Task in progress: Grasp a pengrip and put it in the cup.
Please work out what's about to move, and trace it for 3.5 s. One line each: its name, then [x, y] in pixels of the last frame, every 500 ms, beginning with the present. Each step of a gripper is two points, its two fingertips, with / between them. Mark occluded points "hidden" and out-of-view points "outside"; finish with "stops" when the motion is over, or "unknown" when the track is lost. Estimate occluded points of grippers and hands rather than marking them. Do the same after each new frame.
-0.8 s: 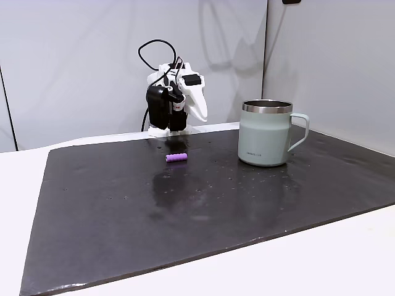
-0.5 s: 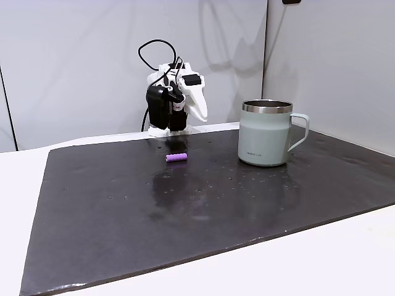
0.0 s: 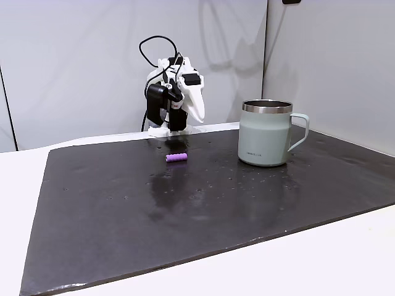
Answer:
purple pen grip: [177, 157] [177, 157] [177, 157] [177, 157] [176, 157] [176, 143] [186, 91] [208, 64]
white robot gripper: [202, 122]/[199, 121] [188, 110]/[186, 108] [177, 108]/[176, 104] [178, 145]/[177, 135] [176, 160]/[175, 151] [176, 146]/[175, 142] [186, 93]/[185, 91] [209, 65]/[206, 64]

